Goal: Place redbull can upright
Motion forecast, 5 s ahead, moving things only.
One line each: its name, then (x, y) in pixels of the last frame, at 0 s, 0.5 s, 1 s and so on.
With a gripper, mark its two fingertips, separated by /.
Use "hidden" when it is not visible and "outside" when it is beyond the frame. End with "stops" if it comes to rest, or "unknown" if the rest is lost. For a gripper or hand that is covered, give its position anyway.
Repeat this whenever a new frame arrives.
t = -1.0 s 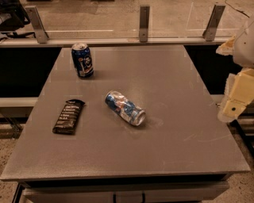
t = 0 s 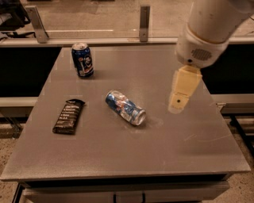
dented blue and silver Red Bull can: (125, 108) (125, 108) (125, 108) (125, 108) (125, 108) (125, 108) (125, 108) (125, 108) (126, 107) (124, 100) (121, 83)
robot gripper: (175, 111)/(181, 52) (132, 109)/(147, 53) (98, 112)/(124, 61) (88, 116)/(122, 72) (88, 115)/(126, 75) (92, 115)/(131, 76) (99, 116)/(139, 79) (108, 111)/(131, 89) (114, 107)/(124, 96) (109, 101)/(118, 89) (102, 84)/(112, 72)

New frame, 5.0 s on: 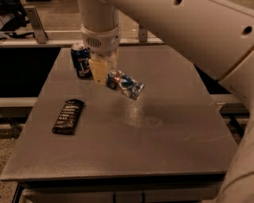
dented blue and silver Red Bull can: (121, 83) (119, 80) (125, 82) (128, 80) (131, 78) (142, 74) (151, 75) (153, 82) (152, 84) (153, 85) (154, 88)
robot gripper: (102, 84)/(112, 72) (100, 81)/(110, 69) (106, 81)/(116, 69) (112, 77)/(117, 65) (119, 72)/(119, 61) (133, 66)/(136, 52) (145, 67)/(152, 52) (147, 76)/(154, 61) (146, 78)/(154, 63) (147, 83)/(157, 59) (148, 98)/(167, 51)

